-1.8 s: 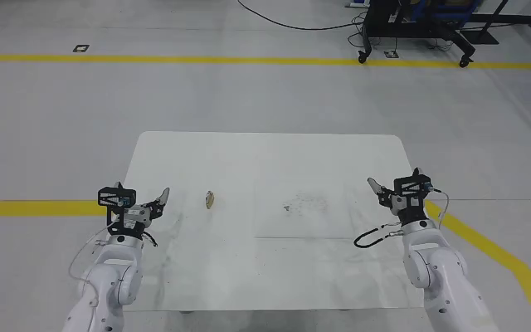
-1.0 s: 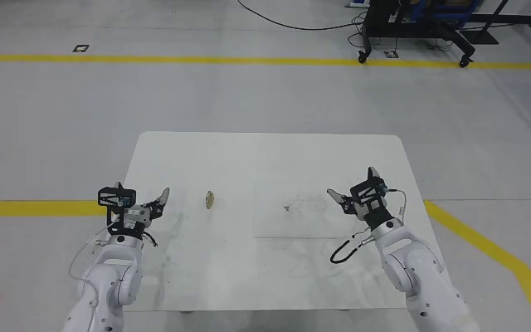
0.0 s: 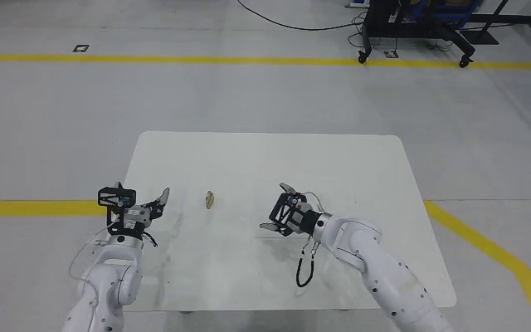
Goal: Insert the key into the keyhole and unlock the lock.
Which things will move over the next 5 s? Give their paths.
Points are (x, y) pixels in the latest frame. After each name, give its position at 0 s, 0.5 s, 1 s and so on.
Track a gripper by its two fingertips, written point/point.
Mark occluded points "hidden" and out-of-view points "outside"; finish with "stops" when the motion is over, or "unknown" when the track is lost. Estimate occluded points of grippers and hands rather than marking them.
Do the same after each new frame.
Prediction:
small silver key: hidden hidden (287, 207) (284, 206) (280, 204) (276, 203) (269, 199) (261, 195) (252, 192) (244, 190) (242, 193)
white paper sheet: (302, 205) (302, 205) (302, 205) (300, 212) (299, 222) stops
robot's left gripper: (125, 181)/(178, 189) (125, 181)/(178, 189) (125, 181)/(178, 189) (125, 181)/(178, 189) (130, 176)/(183, 186) (156, 163)/(209, 180) (186, 165)/(224, 184) (238, 190)/(226, 200) (240, 188)/(231, 198) (246, 194)/(243, 198) (248, 197)/(246, 201)
robot's right gripper: (262, 230)/(288, 186) (279, 223)/(293, 196) (286, 205)/(286, 205) (280, 201)/(280, 201) (281, 202)/(281, 202) (278, 200)/(278, 200) (273, 200)/(273, 199) (272, 186)/(272, 185) (262, 180)/(262, 180) (252, 183)/(252, 183) (250, 186)/(250, 186)

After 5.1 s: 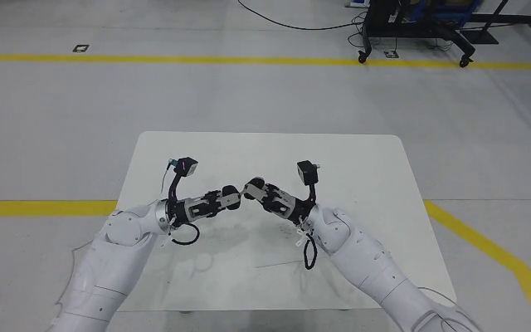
small silver key: (242, 193) (235, 182) (237, 182) (251, 211) (255, 218) (258, 220) (279, 206) (296, 194) stops
robot's left gripper: (247, 197)/(246, 199) (239, 190)/(239, 190) (238, 189)/(238, 189) (253, 218)/(253, 219) (257, 226)/(257, 227) (256, 225)/(256, 226) (249, 213)/(253, 232) (235, 194)/(250, 218) (175, 190)/(217, 213) (201, 191)/(220, 201) (216, 195)/(217, 196)
robot's right gripper: (250, 186)/(250, 186) (251, 194)/(250, 181) (258, 204)/(253, 179) (266, 221)/(272, 191) (260, 228)/(264, 212) (261, 223)/(262, 223) (282, 206)/(282, 206) (302, 198)/(302, 198) stops

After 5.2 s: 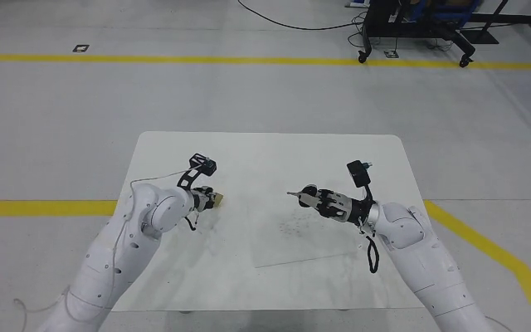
small silver key: (296, 194) (296, 194) (290, 191) (263, 179) (253, 182) (243, 185) (247, 193) (251, 200) (252, 206) (248, 202) (249, 201)
brass padlock: (215, 199) (228, 194) (231, 190) (234, 202) (230, 200) (226, 199) (222, 194) (226, 194) (230, 194) stops
robot's left gripper: (216, 196)/(217, 196) (233, 191)/(234, 191) (236, 187)/(236, 187) (242, 202)/(242, 202) (231, 194)/(231, 194) (234, 195)/(234, 195) (232, 193)/(232, 192) (235, 191)/(235, 190) (239, 193)/(239, 193) stops
robot's right gripper: (302, 198)/(302, 198) (302, 198)/(302, 198) (301, 198)/(301, 198) (261, 182)/(261, 182) (247, 189)/(247, 189) (249, 186)/(249, 186) (257, 197)/(257, 197) (256, 196)/(256, 196) (258, 209)/(258, 209) (252, 205)/(252, 205) (255, 202)/(255, 202)

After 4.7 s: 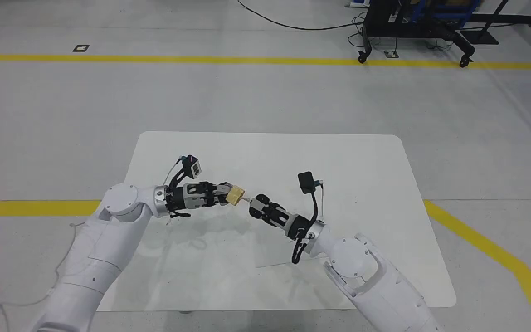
small silver key: (249, 201) (250, 201) (250, 202) (252, 200) (252, 195) (251, 192) (251, 190) (250, 189) (246, 185) (243, 185) (247, 190)
robot's left gripper: (240, 192)/(240, 192) (242, 193)/(242, 193) (243, 194)/(243, 194) (249, 200)/(249, 200) (247, 198)/(247, 198) (245, 196)/(245, 195) (245, 194)/(245, 193) (243, 192)/(243, 192) (241, 190)/(241, 190) (236, 189)/(236, 189) (237, 186)/(237, 186)
robot's right gripper: (253, 203)/(253, 203) (255, 203)/(255, 203) (252, 204)/(253, 204) (259, 200)/(259, 200) (255, 197)/(257, 198) (253, 194)/(269, 204) (299, 180)/(276, 183) (271, 171)/(271, 171) (259, 173)/(259, 173) (287, 166)/(257, 183) (295, 159)/(267, 186)

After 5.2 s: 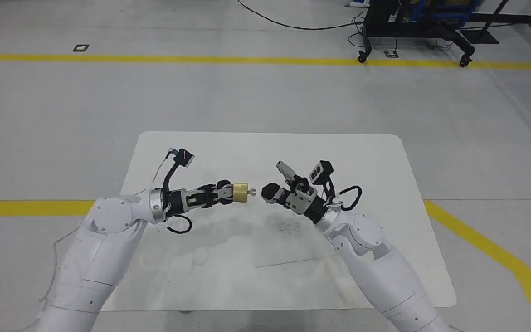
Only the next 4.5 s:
small silver key: (250, 192) (250, 193) (251, 195) (251, 197) (250, 200) (250, 202) (234, 215) (262, 234) (268, 243) (266, 242)
brass padlock: (236, 193) (237, 193) (238, 194) (239, 195) (238, 197) (238, 198) (231, 205) (262, 223) (270, 231) (270, 231)
robot's left gripper: (241, 193)/(241, 193) (242, 194)/(242, 194) (242, 194)/(242, 194) (243, 195)/(243, 195) (243, 195)/(243, 195) (241, 191)/(241, 192) (239, 190)/(239, 190) (272, 216)/(273, 216) (268, 219)/(284, 223) (242, 169)/(270, 193)
robot's right gripper: (286, 163)/(267, 193) (267, 178)/(261, 192) (261, 187)/(258, 197) (256, 195)/(256, 195) (253, 201)/(253, 202) (254, 204)/(254, 204) (318, 163)/(287, 198) (393, 156)/(337, 188) stops

